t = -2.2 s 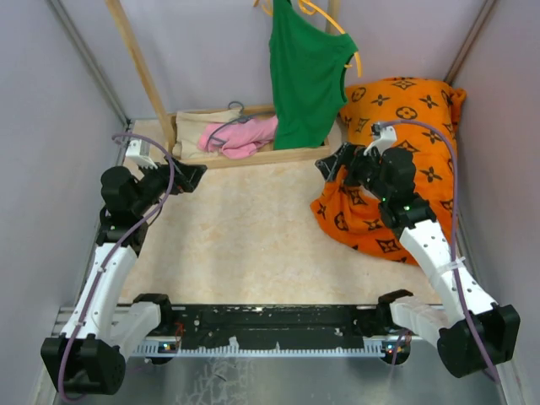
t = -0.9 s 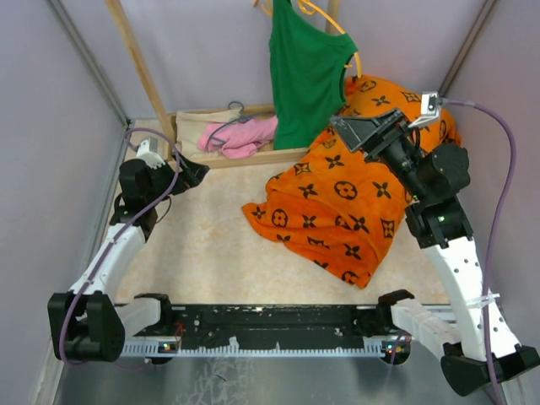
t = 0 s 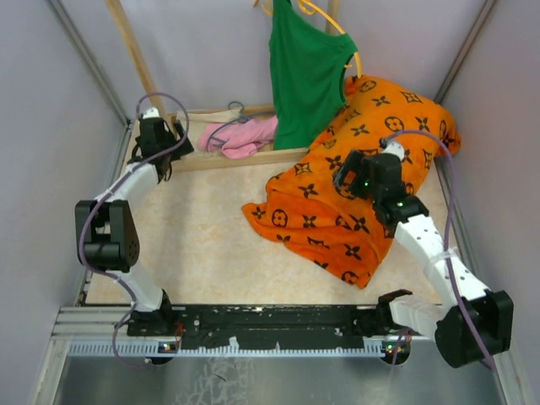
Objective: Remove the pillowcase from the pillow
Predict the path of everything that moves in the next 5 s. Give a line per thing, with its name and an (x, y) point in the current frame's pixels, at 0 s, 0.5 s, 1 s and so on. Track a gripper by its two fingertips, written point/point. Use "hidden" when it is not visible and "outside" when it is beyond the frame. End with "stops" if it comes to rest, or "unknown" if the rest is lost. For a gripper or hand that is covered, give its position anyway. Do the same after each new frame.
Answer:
wooden clothes rack: (232, 97) (210, 104) (188, 111) (165, 119) (143, 126) (121, 133) (99, 140) (89, 144) (91, 146) stops
green tank top: (306, 78) (277, 78) (248, 79) (218, 80) (189, 81) (160, 82) (131, 82) (119, 83) (122, 85) (125, 86) (127, 88)
pink garment: (239, 137) (223, 141) (207, 145) (191, 150) (174, 154) (158, 158) (142, 163) (136, 166) (138, 170) (139, 173) (141, 177)
robot's left gripper: (163, 154)/(187, 144) (137, 105)/(165, 101) (149, 95)/(157, 94) (109, 165)/(117, 158) (77, 247)/(79, 236) (127, 215)/(144, 191) (197, 199)/(222, 193) (166, 137)/(192, 135) (165, 150)/(189, 150) (170, 157)/(180, 158) (181, 171)/(184, 170)
robot's right gripper: (334, 173)/(361, 184) (333, 183)/(359, 192) (329, 183)/(355, 191) (308, 184)/(334, 189) (290, 193)/(316, 193) (288, 194)/(314, 193) (288, 194)/(314, 192) (289, 194)/(315, 192) (289, 196)/(315, 193) stops

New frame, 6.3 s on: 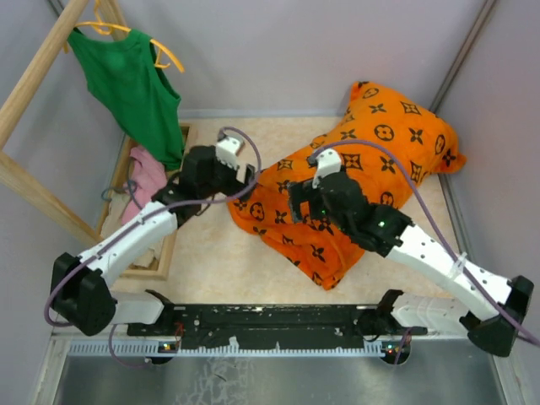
robot's left gripper: (230, 170)/(255, 182) (256, 212)/(277, 221) (280, 216)/(280, 216) (231, 233)/(256, 232) (280, 194)/(301, 201) (288, 223)/(306, 224) (271, 237)/(291, 234) (270, 230)/(291, 228) (290, 225)/(306, 223) (301, 229)/(317, 225) (294, 230)/(314, 226)
robot's right gripper: (291, 200)/(322, 189) (322, 202)/(324, 201) (321, 183)/(321, 183) (326, 170)/(326, 170) (320, 175)/(320, 175) (321, 183)/(321, 183) (320, 190)/(320, 190) (314, 191)/(315, 191) (318, 192)/(318, 192) (324, 193)/(324, 193) (323, 207)/(323, 207)

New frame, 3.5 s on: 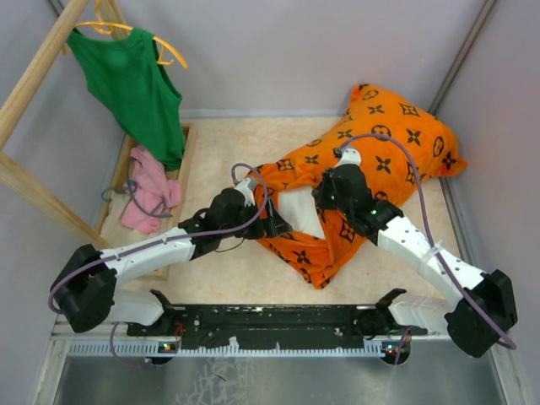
orange patterned pillowcase: (353, 179) (353, 179) (353, 179) (353, 179) (353, 179) (351, 178) (349, 176) (349, 171) (350, 169) (348, 168) (343, 169)
white pillow: (359, 167) (359, 167) (359, 167) (359, 167) (359, 167) (359, 167) (358, 165) (355, 163) (353, 162) (350, 163) (344, 166)
robot's left gripper: (271, 230)/(291, 228) (290, 225)/(306, 223) (301, 229)/(318, 225) (294, 229)/(314, 226) (287, 221)/(306, 215) (291, 215)/(309, 209) (296, 207)/(296, 207) (289, 192)/(289, 192) (287, 192)/(287, 192) (280, 187)/(280, 187) (277, 184)/(277, 184)
robot's right gripper: (314, 191)/(314, 191) (318, 192)/(318, 192) (324, 193)/(324, 193) (323, 206)/(323, 206) (325, 195)/(325, 195) (320, 195)/(320, 195) (299, 209)/(327, 204) (286, 230)/(311, 213) (283, 222)/(296, 212) (283, 223)/(290, 218) (285, 260)/(294, 254)

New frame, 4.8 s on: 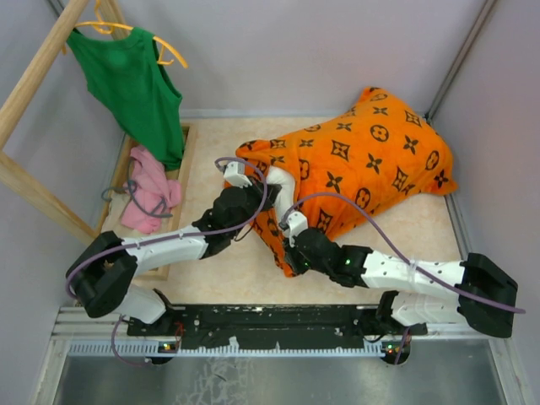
orange patterned pillowcase: (347, 169) (336, 170) (331, 171) (324, 171) (322, 171) (322, 171) (322, 171) (325, 174) (333, 176) (335, 178) (339, 186)
white pillow: (348, 165) (336, 168) (331, 170) (323, 170) (321, 170) (321, 170) (321, 170) (331, 165) (342, 163) (343, 166) (343, 169)
robot's left gripper: (278, 184)/(278, 184) (268, 178)/(268, 178) (263, 180)/(263, 180) (256, 181)/(256, 181) (256, 177)/(256, 177) (256, 178)/(256, 178) (256, 182)/(256, 182) (253, 185)/(253, 185) (224, 160)/(252, 167) (249, 178)/(275, 185) (239, 199)/(262, 199)
robot's right gripper: (284, 259)/(286, 258) (272, 248)/(297, 230) (280, 200)/(301, 192) (332, 186)/(348, 189) (263, 208)/(291, 186) (256, 221)/(280, 196) (265, 229)/(287, 205) (289, 209)/(290, 208) (319, 204)/(321, 203) (318, 208)/(320, 207) (331, 200)/(333, 199)

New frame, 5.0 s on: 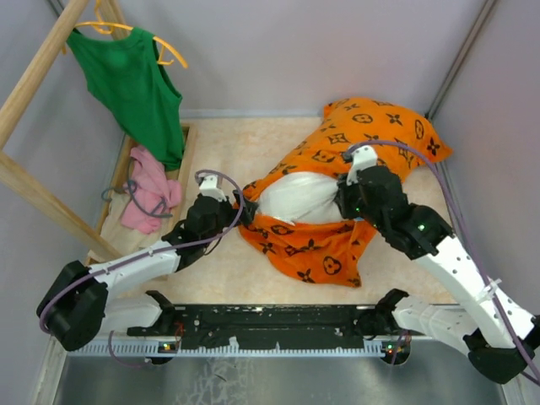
orange patterned pillowcase: (339, 186) (339, 182) (337, 180) (335, 179) (334, 180) (334, 178) stops
white pillow: (343, 169) (338, 166) (331, 165) (326, 165) (326, 165) (325, 167) (322, 171) (320, 174) (318, 179) (316, 183) (314, 183)
robot's left gripper: (232, 205)/(256, 204) (221, 217)/(244, 214) (231, 189)/(253, 192) (279, 222)/(283, 211) (280, 203)/(277, 180) (289, 193)/(291, 166) (291, 181)/(291, 181) (249, 179)/(249, 179) (243, 190)/(243, 190) (240, 194)/(240, 194) (254, 213)/(254, 213)
robot's right gripper: (337, 195)/(340, 194) (353, 179)/(355, 179) (332, 181)/(334, 180) (321, 183)/(323, 183) (322, 186)/(324, 185) (323, 188)/(325, 187) (317, 198)/(321, 197) (284, 193)/(306, 172) (249, 181)/(276, 167) (314, 175)/(315, 175) (317, 179)/(317, 180)

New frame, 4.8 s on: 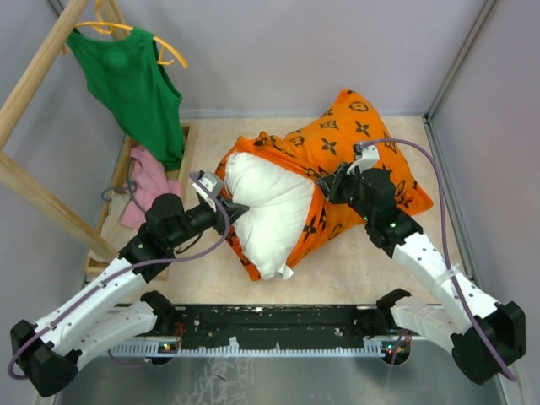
orange patterned pillowcase: (331, 176) (332, 174) (328, 177) (321, 183) (313, 189) (317, 192) (325, 193) (321, 192) (316, 190) (311, 188) (304, 182)
white pillow: (314, 186) (314, 178) (310, 178) (303, 183) (297, 188) (295, 192) (293, 195) (289, 194) (285, 191) (282, 188) (275, 184)
robot's left gripper: (247, 206)/(247, 206) (256, 206)/(256, 206) (245, 136)/(245, 136) (236, 114)/(236, 114) (224, 164)/(224, 164) (227, 190)/(227, 190) (223, 197)/(223, 197) (213, 189)/(213, 189) (202, 183)/(202, 183) (197, 185)/(197, 185) (188, 186)/(188, 186)
robot's right gripper: (320, 179)/(320, 179) (316, 179)/(316, 179) (305, 170)/(305, 170) (298, 170)/(310, 171) (269, 135)/(296, 128) (235, 150)/(259, 142) (301, 146)/(304, 146) (282, 151)/(310, 151) (249, 246)/(277, 225) (253, 237)/(264, 231) (343, 202)/(348, 202)

